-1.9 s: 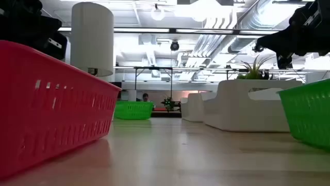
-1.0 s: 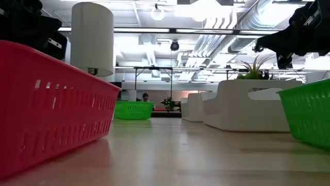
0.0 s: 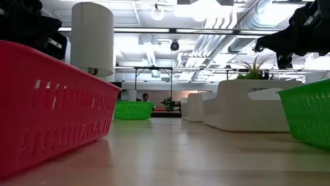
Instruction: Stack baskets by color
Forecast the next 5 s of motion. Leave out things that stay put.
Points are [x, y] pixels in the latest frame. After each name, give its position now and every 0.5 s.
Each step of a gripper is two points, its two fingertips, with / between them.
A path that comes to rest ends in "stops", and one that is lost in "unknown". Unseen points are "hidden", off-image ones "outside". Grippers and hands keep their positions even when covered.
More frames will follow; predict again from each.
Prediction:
robot's left gripper: [59, 23]/[59, 23] [59, 23]/[59, 23] [59, 23]/[59, 23] [59, 23]/[59, 23] [65, 12]/[65, 12] [72, 13]/[71, 13] [72, 13]/[72, 13] [72, 15]/[72, 15] [71, 15]/[71, 15] [75, 1]/[75, 1] outside
robot's right gripper: [257, 42]/[257, 42] [257, 42]/[257, 42] [257, 42]/[257, 42] [257, 41]/[257, 41] [266, 6]/[266, 6] [247, 19]/[246, 23] [314, 52]/[317, 63] [307, 95]/[316, 97] [310, 109]/[316, 107] [302, 100]/[302, 100] [269, 49]/[269, 49]

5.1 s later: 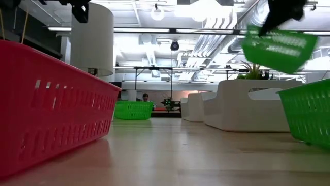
green plastic basket: [279, 50] [286, 18] [304, 22] [317, 33] [320, 31] [312, 71] [306, 45] [311, 42] [312, 47] [307, 49] [309, 45]
robot's right gripper: [257, 33]/[257, 33] outside outside outside outside outside outside outside outside outside outside

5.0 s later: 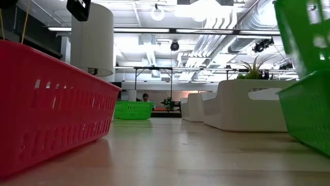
green plastic basket: [310, 112] [310, 112] [310, 112] [309, 112] [304, 113] [295, 114] stops
green plastic basket: [309, 45] [309, 69] [309, 93] [309, 102] [304, 97] [296, 90] [295, 93] [292, 105] stops
robot's right gripper: outside outside outside outside outside outside outside [309, 2]/[309, 2] [248, 26]/[248, 26] [239, 1]/[239, 1] outside

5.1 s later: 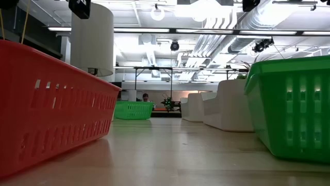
green plastic basket: [133, 110] [133, 110] [133, 110] [133, 110] [133, 110] [133, 110] [133, 110] [133, 110] [132, 110] [133, 102] [138, 41]
robot's left gripper: outside outside outside outside outside outside [148, 37]/[151, 35] [142, 89]/[149, 88] [137, 107]/[143, 109] [139, 102]/[139, 102] [141, 28]/[141, 28]

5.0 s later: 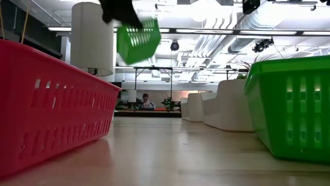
green plastic basket: [292, 114] [292, 114] [292, 114] [292, 114] [292, 114] [292, 114] [289, 114] [283, 115] stops
green plastic basket: [292, 105] [292, 105] [292, 105] [292, 105] [291, 105] [291, 105] [287, 104] [282, 103] stops
green plastic basket: [138, 41] [124, 5] [134, 10] [166, 9] [217, 21] [268, 33] [274, 39] [274, 47] [276, 61] [277, 76] [278, 90]
robot's left gripper: [141, 28]/[141, 28] outside outside outside outside [307, 1]/[307, 1] [306, 3]/[306, 3] [305, 11]/[307, 11] [264, 1]/outside outside outside

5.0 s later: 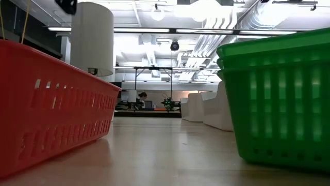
red plastic basket: [52, 107] [52, 107] [52, 107] [52, 107] [52, 107] [52, 107] [50, 105] [44, 91] [38, 78] [35, 12] [3, 7]
robot's left gripper: outside outside outside outside outside [46, 14]/outside [14, 52]/[4, 33] [1, 101]/outside [4, 97]/outside outside outside

